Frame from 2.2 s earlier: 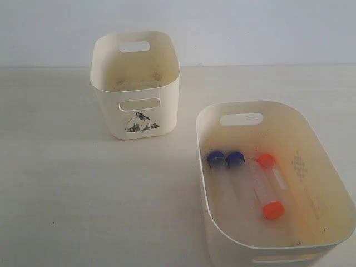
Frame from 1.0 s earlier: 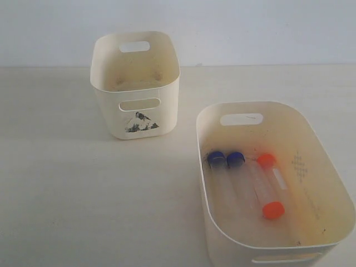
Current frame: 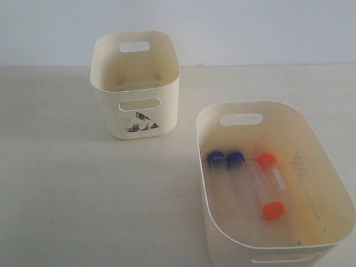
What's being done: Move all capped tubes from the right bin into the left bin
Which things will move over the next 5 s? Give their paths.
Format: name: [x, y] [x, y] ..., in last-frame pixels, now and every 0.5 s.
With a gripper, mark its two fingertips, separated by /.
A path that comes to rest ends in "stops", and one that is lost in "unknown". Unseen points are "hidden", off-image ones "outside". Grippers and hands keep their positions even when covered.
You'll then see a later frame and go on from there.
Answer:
robot's right gripper: outside outside [344, 78]/[345, 78] [302, 67]/[302, 67] [259, 119]/[259, 119] [243, 164]/[243, 164] [240, 176]/[241, 176] [228, 171]/[251, 167] [229, 175]/[245, 171] stops

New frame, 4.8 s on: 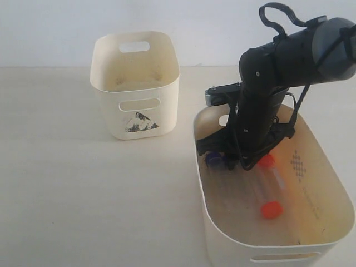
clear tube with blue cap: [241, 183] [240, 183] [239, 184] [240, 184] [241, 183] [242, 175] [248, 151] [254, 127] [262, 66] hidden hidden
clear tube with blue cap: [221, 184] [221, 184] [221, 184] [221, 184] [220, 184] [219, 185] [218, 187] [217, 190] stops
robot's right gripper: [229, 177]/[245, 173] [230, 173]/[247, 170] [237, 173]/[255, 170] [237, 187]/[254, 184] [233, 190]/[250, 188] [233, 194]/[251, 191] [238, 205]/[256, 202] [243, 183]/[262, 180] [271, 3]/[296, 1] outside [139, 7]/[159, 2]

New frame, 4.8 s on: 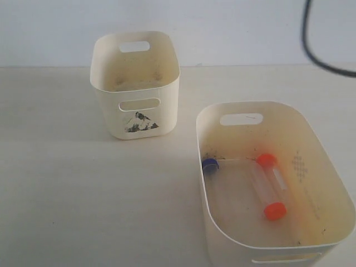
clear tube with orange cap: [265, 190] [264, 190] [264, 190] [263, 190] [264, 190] [264, 190] [264, 190] [264, 190] [265, 190] [254, 192] [257, 199]
robot's right gripper: outside [115, 58]/[142, 52] [195, 40]/[196, 39] [294, 106]/[295, 106] [271, 167]/[271, 167] [252, 183]/[252, 183] [250, 192]/[251, 192] [247, 175]/[248, 174] [246, 190]/[278, 177] [239, 212]/[266, 202] [253, 219]/[271, 211]

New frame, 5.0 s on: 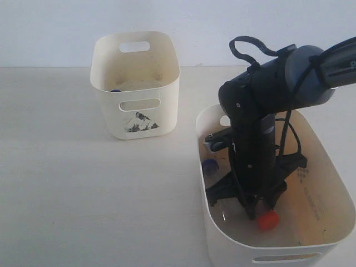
clear tube with orange cap: [257, 199] [268, 142] [344, 2] hidden hidden hidden hidden hidden hidden hidden hidden
robot's right gripper: [253, 219]/[271, 211] [258, 149]/[280, 142] outside outside outside outside outside [269, 42]/[269, 42] [264, 146]/[265, 146] [245, 175]/[245, 175] [232, 183]/[233, 183]

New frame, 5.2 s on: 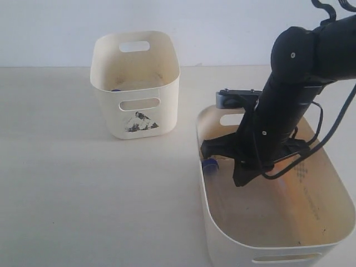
clear tube with blue cap: [129, 100] [129, 100] [129, 100] [129, 100] [129, 100] [129, 100] [129, 100] [129, 100] [134, 101] [138, 101] [141, 101]
clear tube with blue cap: [216, 191] [218, 190] [216, 191] [216, 191] [222, 192] [228, 193] [265, 123] [322, 6] [247, 39] [173, 73] [130, 94]
labelled tube with orange cap: [278, 182] [278, 182] [278, 182] [278, 182] [274, 182] [270, 181] stops
large cream plastic bin: [273, 186] [274, 186] [273, 186] [273, 186] [269, 186] [265, 186] stops
robot's right gripper: [237, 181]/[237, 181] [239, 193]/[239, 193] [229, 185]/[236, 185] [207, 175]/[245, 179] [201, 191]/[239, 193] [213, 201]/[230, 202] [220, 159]/[239, 158] outside outside [118, 36]/[151, 29] [211, 48]/[211, 48]

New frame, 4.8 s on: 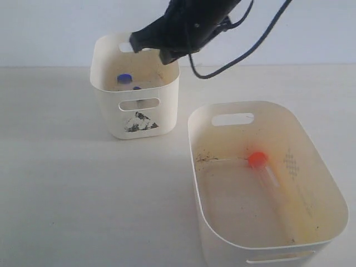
clear tube with blue cap: [128, 93] [134, 96] [139, 98] stops
labelled tube with orange cap: [269, 181] [269, 181] [269, 181] [269, 181] [269, 181] [269, 181] [269, 181] [269, 181] [259, 182] [256, 183] [250, 159]
robot's right gripper: [169, 58]/[171, 57] [239, 48]/[239, 48] [266, 134]/[266, 134] [255, 166]/[256, 166] [259, 187]/[260, 187] [263, 195]/[263, 195] [237, 202]/[293, 180] [233, 216]/[286, 195] [257, 226]/[275, 218] [262, 231]/[279, 221] [249, 204]/[266, 195]

